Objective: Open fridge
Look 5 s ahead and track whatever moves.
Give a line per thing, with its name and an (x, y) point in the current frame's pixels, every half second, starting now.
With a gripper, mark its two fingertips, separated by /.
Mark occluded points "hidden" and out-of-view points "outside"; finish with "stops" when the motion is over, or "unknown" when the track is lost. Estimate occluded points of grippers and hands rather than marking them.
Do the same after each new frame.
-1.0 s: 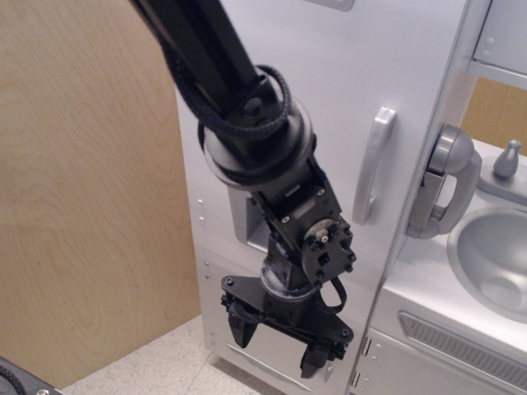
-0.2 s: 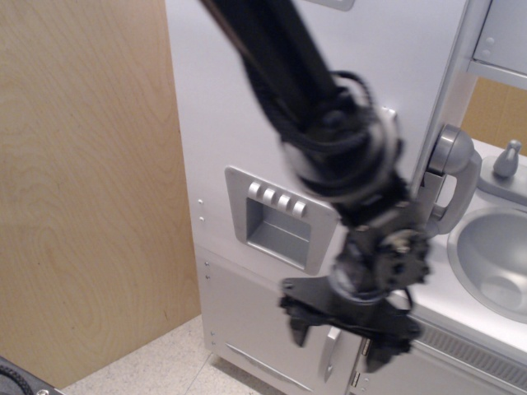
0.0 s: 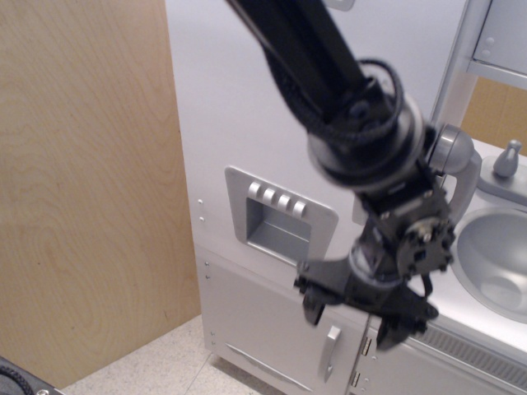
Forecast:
white fridge door with dispenser: (300, 138) (300, 138) (300, 138) (300, 138) (300, 138) (295, 143) (280, 156) (279, 156) (279, 156) (278, 157) (275, 159)
black robot gripper: (313, 324)/(381, 350) (313, 246)/(379, 268) (312, 205)/(376, 225) (331, 188)/(395, 209) (349, 187)/(385, 198) (337, 201)/(354, 208) (291, 230)/(308, 238) (304, 280)/(352, 303) (385, 311)/(455, 355) (402, 254)/(467, 295) (354, 210)/(407, 253)

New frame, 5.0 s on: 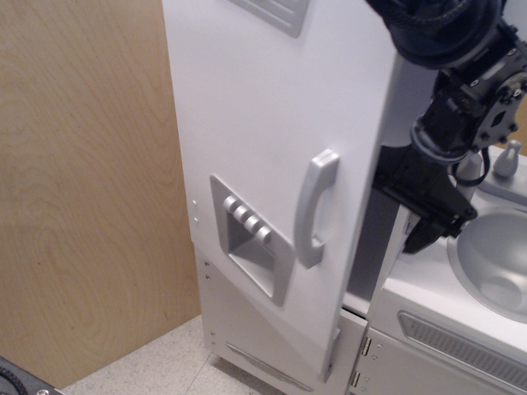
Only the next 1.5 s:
white fridge door with dispenser: (275, 159) (235, 171) (168, 179) (114, 186)
black robot gripper: (354, 210)/(407, 253) (297, 229)/(352, 272) (215, 254)/(276, 291) (150, 273)/(215, 306)

